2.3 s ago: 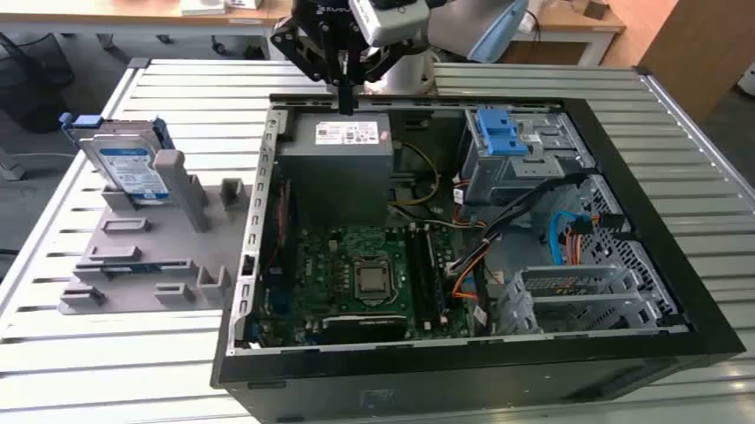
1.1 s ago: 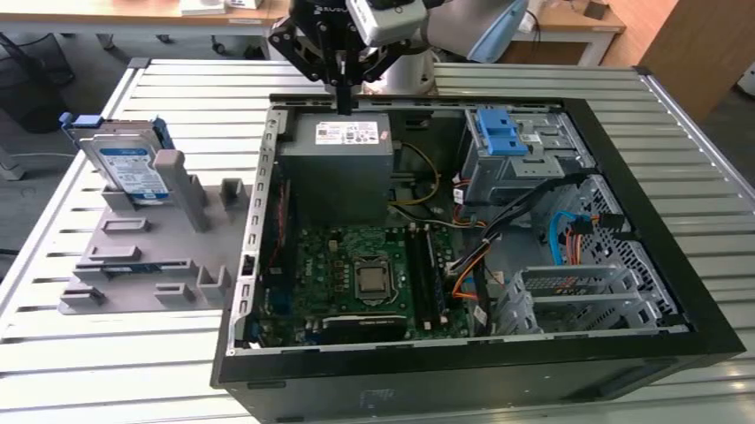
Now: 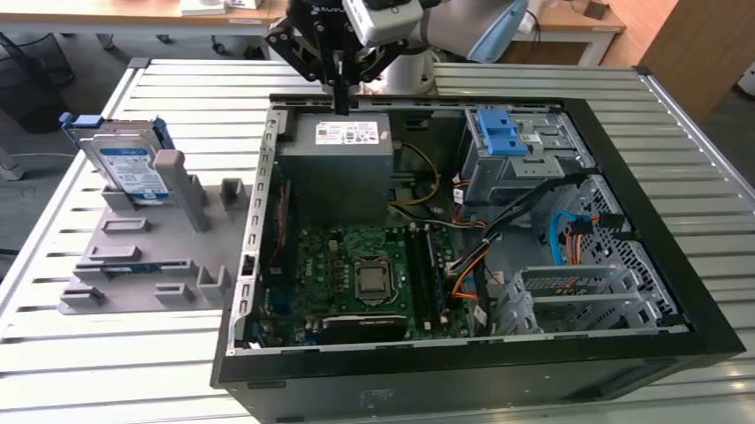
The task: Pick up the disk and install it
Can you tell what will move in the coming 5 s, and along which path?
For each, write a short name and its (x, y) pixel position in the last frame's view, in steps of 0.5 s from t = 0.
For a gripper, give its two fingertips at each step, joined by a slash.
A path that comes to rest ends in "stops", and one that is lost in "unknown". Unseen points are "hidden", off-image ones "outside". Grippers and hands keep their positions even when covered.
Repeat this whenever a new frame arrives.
gripper: (345, 111)/(344, 111) (343, 111)/(342, 111) (338, 110)/(337, 110) (331, 110)/(331, 109) (326, 109)/(326, 109) (322, 109)/(321, 109) (317, 109)/(316, 109) (313, 109)/(312, 109) (309, 109)/(308, 109) (304, 109)/(303, 109) (298, 108)/(297, 108)

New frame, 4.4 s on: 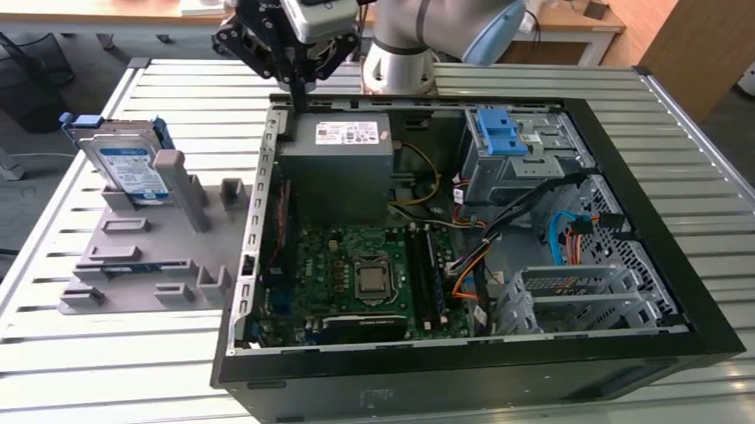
gripper: (305, 109)/(304, 109) (299, 108)/(299, 108) (291, 106)/(291, 106) (283, 104)/(283, 104) (280, 104)/(279, 104) (272, 103)/(271, 103) (261, 102)/(261, 102) (251, 102)/(251, 102) (241, 103)/(241, 103) (231, 103)/(231, 103) (222, 103)/(221, 103)

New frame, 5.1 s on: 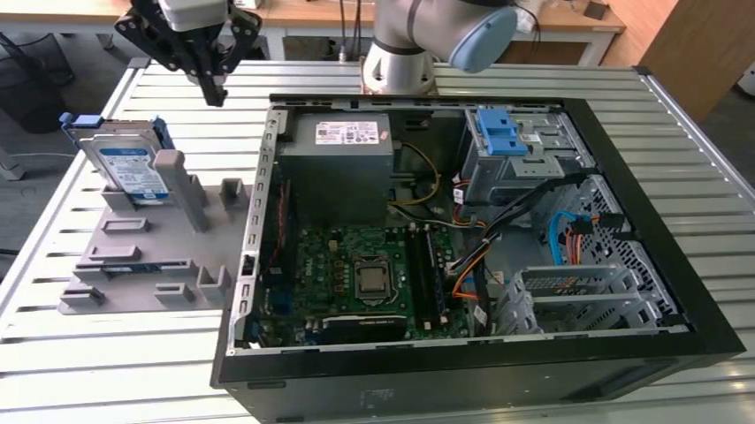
gripper: (220, 103)/(219, 103) (211, 103)/(210, 103) (203, 103)/(202, 103) (196, 101)/(195, 101) (187, 99)/(186, 99) (175, 99)/(174, 99) (160, 99)/(160, 99) (143, 99)/(142, 99) (123, 100)/(123, 100) (107, 100)/(106, 100) (94, 100)/(94, 100)

